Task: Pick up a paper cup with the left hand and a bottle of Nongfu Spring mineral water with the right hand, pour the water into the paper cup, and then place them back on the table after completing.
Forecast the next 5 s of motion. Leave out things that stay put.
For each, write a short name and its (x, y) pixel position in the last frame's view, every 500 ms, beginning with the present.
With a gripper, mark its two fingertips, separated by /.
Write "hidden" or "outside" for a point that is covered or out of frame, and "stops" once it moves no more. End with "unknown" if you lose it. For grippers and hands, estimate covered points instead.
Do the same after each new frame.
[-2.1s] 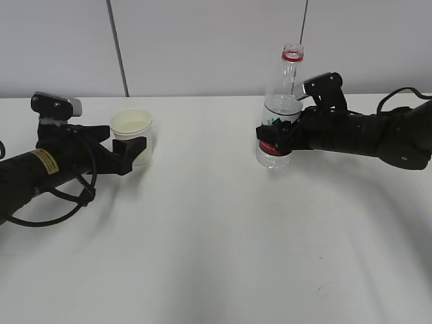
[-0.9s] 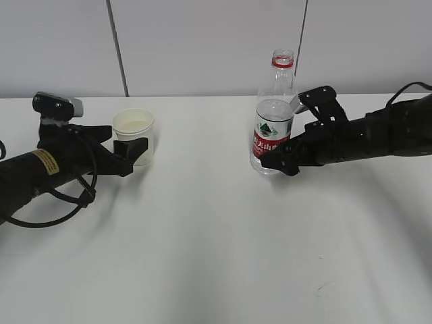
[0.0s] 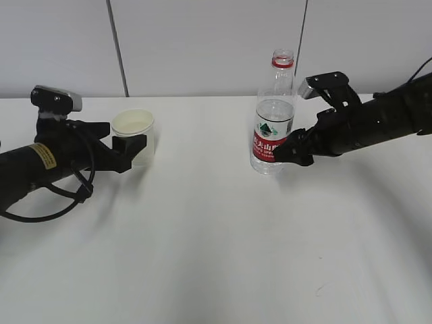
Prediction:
robot's left gripper: (116, 130)/(140, 138) (106, 133)/(132, 139) (77, 134)/(107, 136) (13, 172)/(49, 168) (12, 197)/(47, 194) outside outside outside stops
robot's right gripper: (277, 156)/(299, 147) (295, 162)/(317, 154) (312, 137)/(337, 129) (328, 103)/(356, 93) (337, 93)/(367, 82) (343, 88)/(375, 81) (342, 86)/(375, 84) (344, 81)/(377, 81) stops

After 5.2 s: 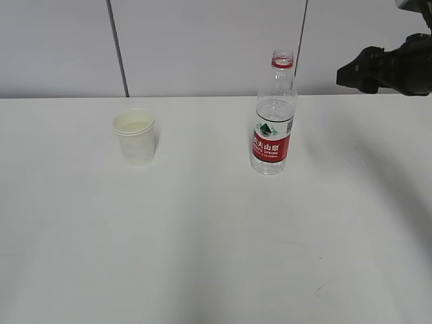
robot's right gripper: (342, 79)/(374, 80) (344, 74)/(376, 75) (373, 31)/(410, 31) (412, 47)/outside outside outside outside outside outside outside outside

